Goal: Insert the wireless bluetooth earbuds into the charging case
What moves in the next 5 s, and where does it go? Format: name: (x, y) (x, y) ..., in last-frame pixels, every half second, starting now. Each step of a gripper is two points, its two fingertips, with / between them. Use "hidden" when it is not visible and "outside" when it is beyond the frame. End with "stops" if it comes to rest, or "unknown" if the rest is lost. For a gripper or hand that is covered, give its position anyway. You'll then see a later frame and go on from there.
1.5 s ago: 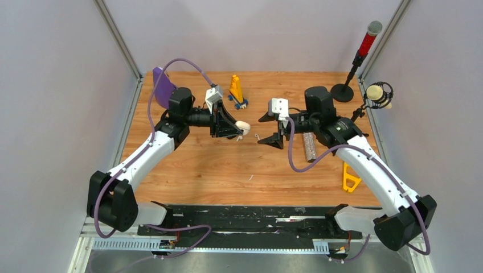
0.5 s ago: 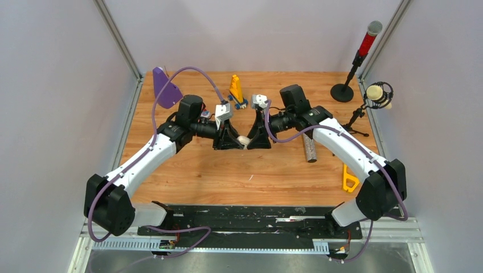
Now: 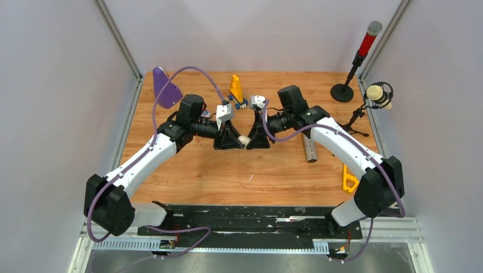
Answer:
white earbud charging case: (244, 141) (243, 139) (243, 137) (241, 133) (241, 130) (240, 130) (240, 131) (240, 132) (241, 134) stops
robot's left gripper: (245, 142)/(245, 147) (244, 142)/(244, 149) (244, 135)/(245, 150) (245, 130)/(246, 144) (244, 132)/(245, 144) (245, 134)/(245, 142) (244, 135)/(244, 141) (244, 136)/(244, 141) (244, 140)/(244, 144) (244, 140)/(244, 145) (244, 144)/(244, 149)
robot's right gripper: (246, 147)/(246, 141) (246, 148)/(246, 143) (247, 146)/(246, 141) (243, 139)/(244, 135) (243, 136)/(244, 131) (243, 136)/(243, 131) (242, 136)/(242, 132) (242, 137)/(242, 133) (242, 142)/(242, 134) stops

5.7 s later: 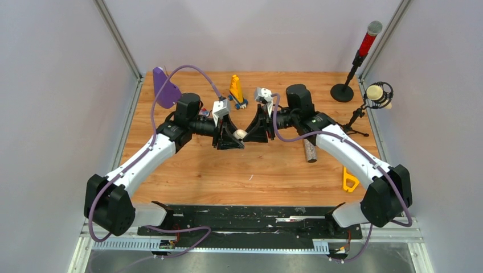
white earbud charging case: (240, 135) (241, 131) (241, 133) (241, 136) (240, 138) (232, 142) (224, 147) (220, 149) stops
robot's left gripper: (245, 139)/(245, 147) (245, 135)/(245, 142) (245, 136)/(245, 141) (243, 142)/(243, 147) (243, 144)/(243, 148) (229, 141)/(229, 145) (221, 153)/(221, 159) stops
robot's right gripper: (243, 138)/(243, 134) (243, 135)/(244, 130) (243, 135)/(243, 130) (246, 133)/(247, 127) (247, 136)/(250, 121) (260, 120)/(266, 106) (255, 135)/(258, 124) (241, 145)/(243, 134) (246, 147)/(245, 134) (244, 140)/(241, 130) (243, 143)/(240, 136)

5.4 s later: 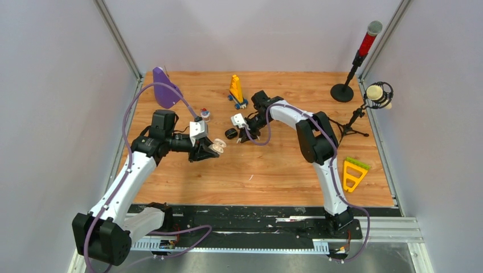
white earbud charging case: (218, 146) (218, 145) (217, 140) (220, 136) (227, 135) (240, 124) (251, 123) (254, 130) (256, 134) stops
white earbud: (239, 140) (240, 140) (243, 130) (236, 134) (234, 139) (254, 125) (263, 127) (262, 134) stops
robot's left gripper: (218, 150)/(219, 155) (218, 149)/(219, 154) (218, 142)/(220, 147) (220, 138)/(222, 143) (227, 138)/(228, 143) (241, 127)/(243, 131) (255, 126)/(257, 130) (257, 133)/(259, 138) stops
robot's right gripper: (241, 142)/(240, 138) (243, 144)/(242, 141) (246, 129)/(246, 126) (239, 135)/(240, 134) (236, 142)/(238, 141) (258, 125)/(260, 125) (267, 129)/(269, 127) (268, 134)/(270, 133) (267, 138)/(269, 136) (266, 136)/(269, 134) (264, 134)/(267, 132)

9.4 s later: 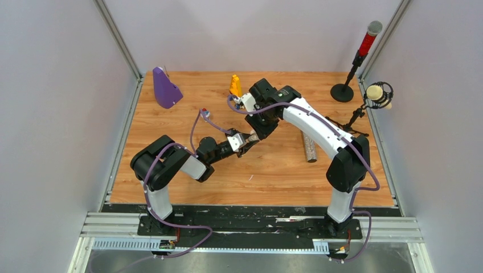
robot's right gripper: (261, 138)/(264, 135) (263, 137)/(265, 134) (263, 136)/(265, 134) (262, 138)/(264, 135) (259, 139)/(263, 134) (256, 141)/(264, 134) (258, 141)/(267, 133) (267, 147)/(271, 138) (268, 131)/(270, 127) (264, 136)/(265, 133) (263, 136)/(265, 134)

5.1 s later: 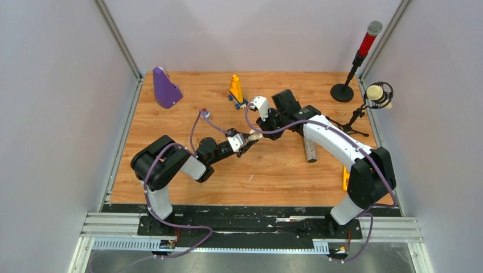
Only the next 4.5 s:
white earbud charging case: (255, 135) (254, 136) (254, 135) (254, 134) (252, 132) (232, 120) (235, 129) stops
white earbud: (257, 136) (256, 137) (256, 137) (256, 137) (254, 135) (234, 123) (236, 132) stops
robot's left gripper: (256, 135)/(259, 139) (256, 135)/(259, 139) (258, 134)/(260, 139) (258, 134)/(260, 139) (257, 134)/(259, 139) (235, 120)/(238, 125) (238, 130)/(240, 135) stops
robot's right gripper: (264, 136)/(266, 133) (265, 140)/(267, 137) (263, 137)/(265, 133) (261, 136)/(263, 132) (266, 126)/(268, 121) (263, 129)/(269, 123) (252, 133)/(258, 128) (256, 140)/(262, 135) (264, 139)/(270, 133) (262, 143)/(267, 137)

